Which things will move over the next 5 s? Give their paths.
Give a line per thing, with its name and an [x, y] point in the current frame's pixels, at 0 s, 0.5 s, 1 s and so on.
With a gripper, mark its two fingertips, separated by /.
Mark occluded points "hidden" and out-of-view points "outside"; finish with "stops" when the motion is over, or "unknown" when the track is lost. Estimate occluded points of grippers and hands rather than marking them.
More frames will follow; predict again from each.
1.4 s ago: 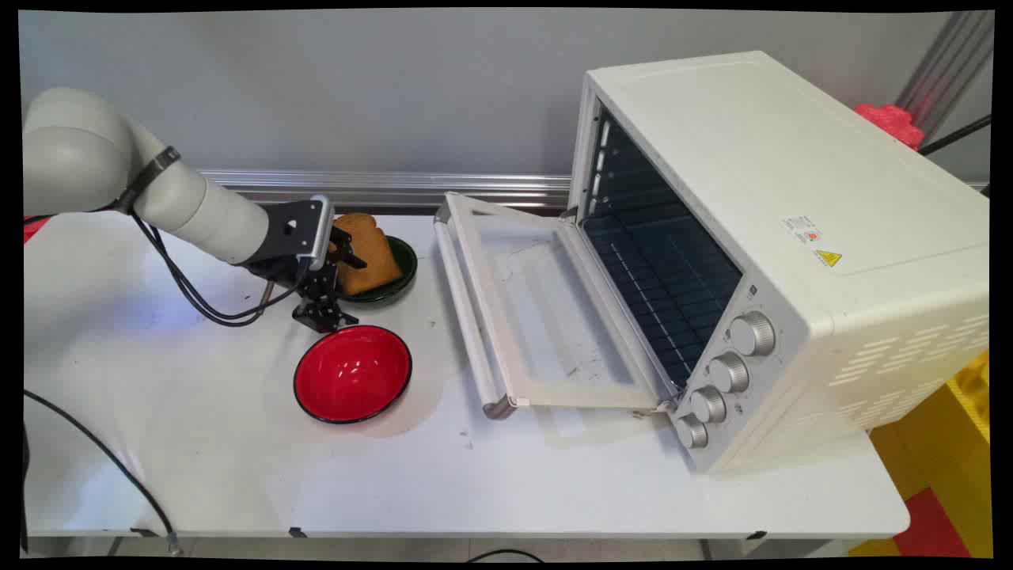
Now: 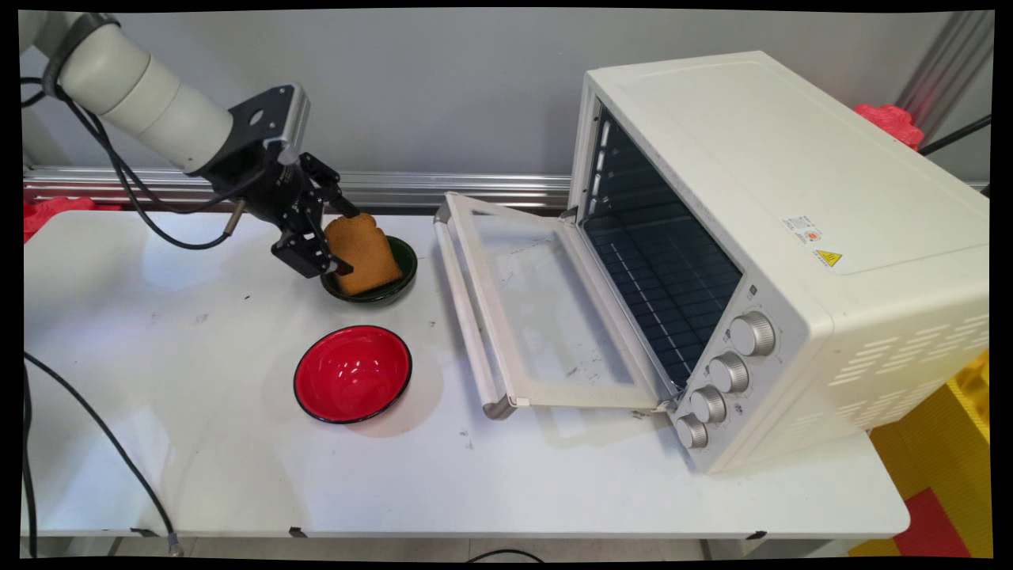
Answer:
black robot gripper: [355, 212]/[348, 269] [370, 221]/[369, 268] [385, 230]/[389, 266] [388, 246]/[396, 269] [394, 268]/[404, 280] [406, 290]/[415, 297] [422, 306]/[427, 312] [435, 314]/[440, 320] [448, 316]/[452, 323] [459, 316]/[464, 322] [470, 315]/[475, 322]

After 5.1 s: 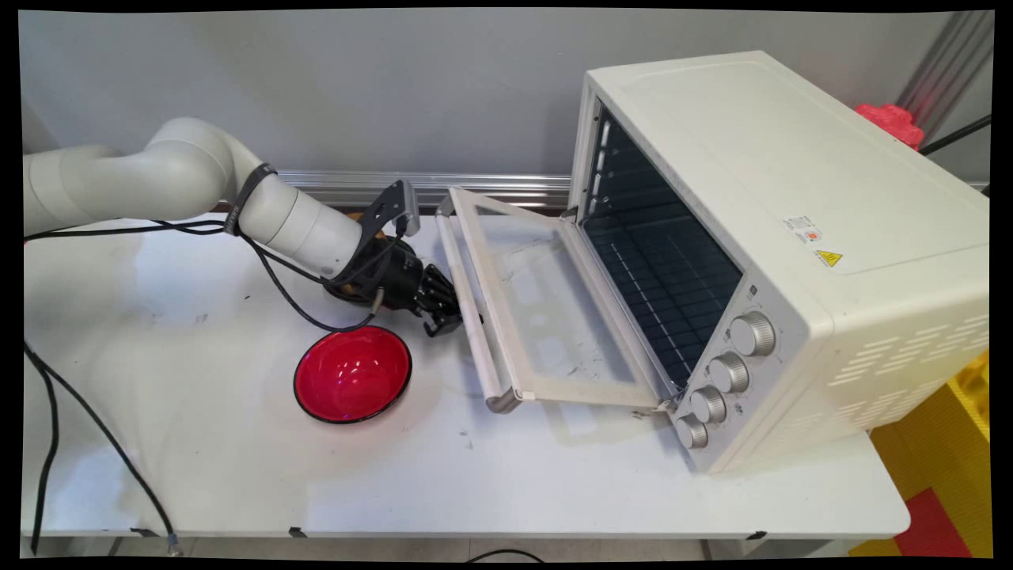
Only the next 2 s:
white oven door with glass window: [541, 301] [545, 294] [552, 287] [563, 277] [573, 269]
black robot gripper: [473, 315]/[478, 321] [484, 306]/[488, 311] [492, 290]/[497, 295] [507, 269]/[512, 274] [521, 256]/[526, 263]

